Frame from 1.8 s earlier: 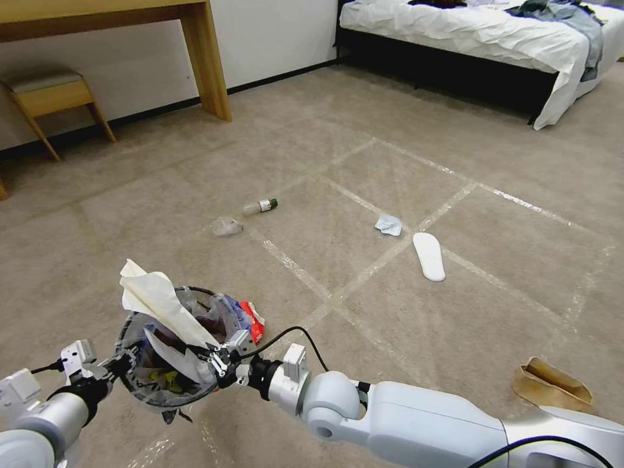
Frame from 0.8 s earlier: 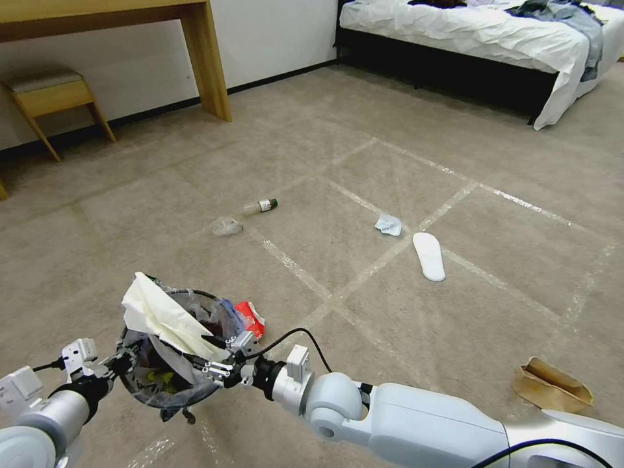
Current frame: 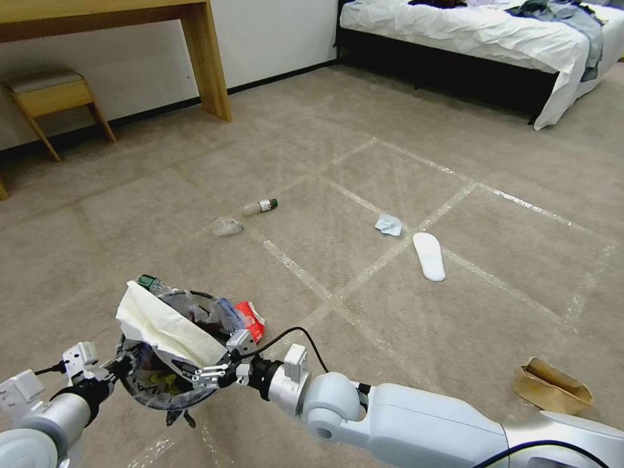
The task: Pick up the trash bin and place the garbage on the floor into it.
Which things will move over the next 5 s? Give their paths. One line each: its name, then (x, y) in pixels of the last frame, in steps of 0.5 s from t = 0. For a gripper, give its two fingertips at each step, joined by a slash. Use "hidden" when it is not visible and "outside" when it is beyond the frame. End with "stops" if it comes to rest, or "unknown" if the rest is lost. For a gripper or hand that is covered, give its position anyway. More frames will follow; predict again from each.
red paper carton: (248, 325) (248, 325) (248, 325) hidden hidden hidden (248, 325) (248, 325) (252, 324) (277, 319) (298, 316)
robot's left gripper: (140, 346)/(140, 346) (139, 346)/(139, 346) (137, 346)/(137, 346) (136, 347)/(137, 346) (135, 347)/(136, 347) (131, 347)/(131, 346) (124, 347)/(125, 347) (128, 345)/(128, 345) (129, 344)/(129, 343) (128, 346)/(128, 346) (127, 349)/(127, 348)
robot's right gripper: (209, 330)/(177, 361) (196, 327)/(162, 358) (183, 330)/(148, 363) (190, 309)/(155, 341) (201, 273)/(166, 303) (321, 154)/(287, 164) (439, 152)/(402, 157) (476, 191)/(433, 190) (482, 206)/(437, 204) (479, 211)/(433, 209) (475, 214)/(429, 212)

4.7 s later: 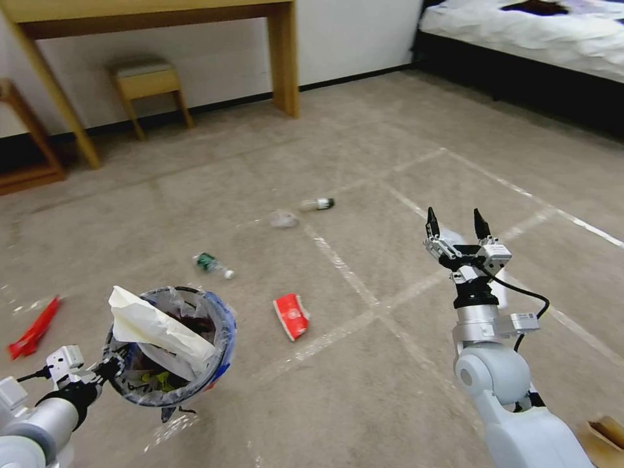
lined mesh trash bin: (169, 347) (167, 348) (166, 348) (165, 348) (165, 348) (165, 348) (164, 348) (163, 350) (161, 351) (158, 354) (152, 359)
white paper bag: (157, 326) (155, 327) (153, 327) (151, 328) (151, 329) (151, 329) (150, 329) (148, 330) (147, 331) (143, 334) (137, 339)
red paper carton: (292, 316) (302, 315) (312, 315) (315, 324) (315, 339) (316, 354) (315, 364) (315, 370) stops
robot's left gripper: (127, 347)/(128, 346) (126, 349)/(127, 348) (122, 349)/(123, 349) (122, 350)/(122, 349) (122, 350)/(123, 349) (122, 350)/(122, 349) (121, 350)/(121, 349) (119, 352)/(120, 352) (117, 352)/(118, 351) (115, 356)/(115, 356) (107, 362)/(107, 361)
robot's right gripper: (478, 212)/(432, 210) (474, 214)/(428, 212) (468, 215)/(422, 215) (464, 215)/(418, 215) (461, 216)/(416, 217) (458, 218)/(413, 218) (455, 219)/(411, 220) (445, 214)/(401, 217) (405, 294)/(367, 298) (372, 347)/(339, 362) (352, 355)/(322, 371)

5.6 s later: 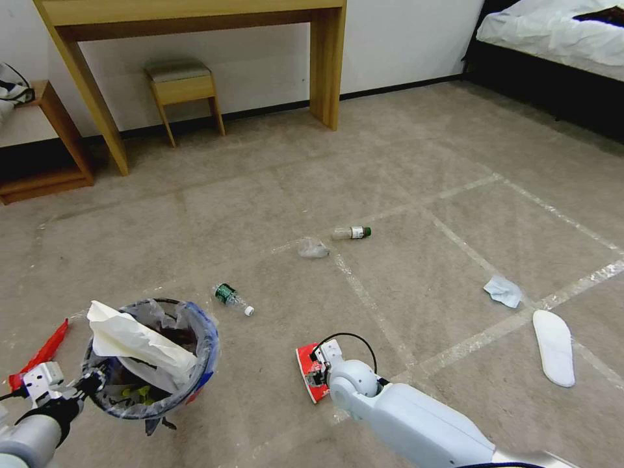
lined mesh trash bin: (152, 359) (153, 360) (155, 360) (158, 354) (168, 347) (177, 341) (178, 339) stops
white paper bag: (137, 339) (138, 340) (141, 340) (144, 334) (156, 328) (166, 322) (167, 319) (164, 322) (163, 325) stops
red paper carton: (316, 371) (316, 371) (322, 370) (343, 337) (303, 250) (253, 180) (174, 243) (168, 297) (164, 329) (164, 337) (165, 338)
robot's left gripper: (106, 362)/(107, 361) (108, 363)/(109, 362) (111, 363)/(111, 363) (113, 358)/(114, 357) (122, 350)/(122, 350) (135, 337)/(136, 337) (135, 332)/(135, 332) stops
robot's right gripper: (335, 361)/(310, 373) (329, 359)/(312, 367) (327, 362)/(326, 362) (344, 338)/(344, 338) (324, 223)/(324, 223) (259, 177)/(259, 177) (188, 234)/(188, 234) (178, 288)/(178, 288) (177, 318)/(177, 318) (174, 326)/(174, 326) (177, 328)/(177, 329)

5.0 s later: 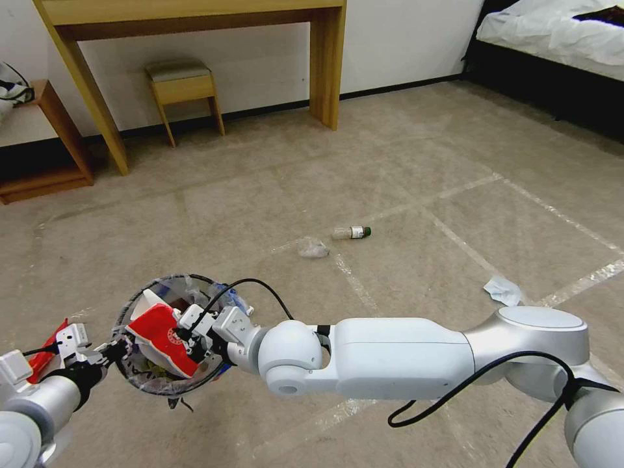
white paper bag: (166, 329) (169, 329) (170, 330) (175, 332) (180, 333) (182, 334) (184, 335) (183, 335) (181, 335) (178, 333) (175, 331)
red paper carton: (165, 338) (171, 337) (170, 339) (180, 338) (189, 336) (193, 335) (197, 333) (197, 343) (195, 355) stops
robot's right gripper: (177, 328)/(177, 329) (181, 329)/(181, 329) (181, 329)/(181, 330) (192, 328)/(192, 328) (197, 327)/(197, 327) (202, 327)/(202, 327) (208, 325)/(208, 325) (210, 316)/(198, 331) (215, 310)/(187, 345) (211, 309)/(180, 347) (204, 303)/(172, 342)

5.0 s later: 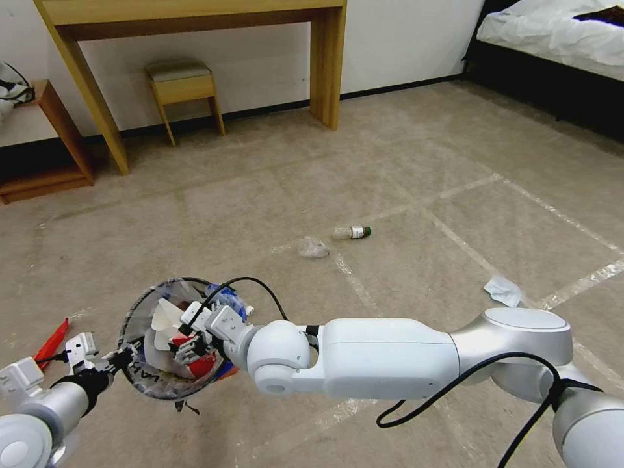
lined mesh trash bin: (181, 339) (178, 336) (178, 339) (178, 340) (177, 341) (174, 342) (170, 344) (166, 348) (163, 351) stops
white paper bag: (175, 331) (170, 330) (170, 331) (170, 331) (168, 332) (165, 333) (162, 336) (158, 339) (153, 342) stops
red paper carton: (195, 355) (190, 354) (191, 358) (191, 360) (190, 359) (187, 359) (183, 361) (178, 366) stops
robot's left gripper: (140, 339)/(140, 338) (139, 340)/(139, 340) (139, 340)/(139, 340) (140, 340)/(141, 340) (139, 341)/(139, 341) (136, 342)/(136, 342) (130, 343)/(131, 343) (125, 350)/(125, 350) (121, 355)/(122, 355) stops
robot's right gripper: (204, 303)/(172, 342) (200, 304)/(166, 344) (196, 318)/(160, 358) (190, 327)/(154, 367) (188, 312)/(149, 351) (201, 248)/(155, 280) (330, 144)/(287, 152) (406, 123)/(362, 123) (497, 167)/(449, 164) (512, 178)/(462, 174) (502, 192)/(454, 188)

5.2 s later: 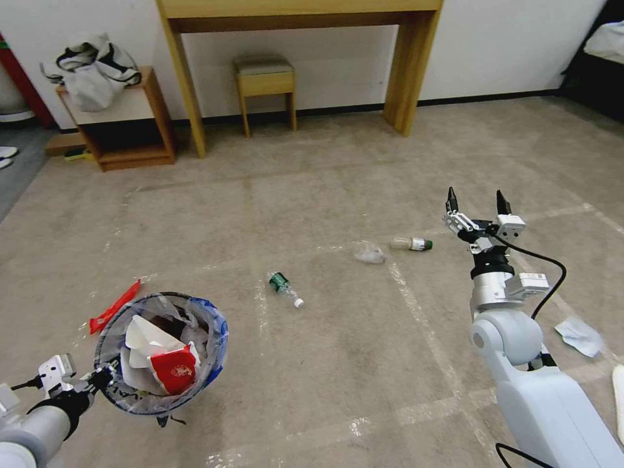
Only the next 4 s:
robot's right gripper: (501, 193)/(453, 189) (500, 197)/(452, 194) (499, 198)/(451, 196) (497, 200)/(449, 197) (495, 201)/(447, 199) (490, 202)/(443, 200) (479, 197)/(433, 198) (415, 228)/(376, 230) (363, 286)/(329, 300)

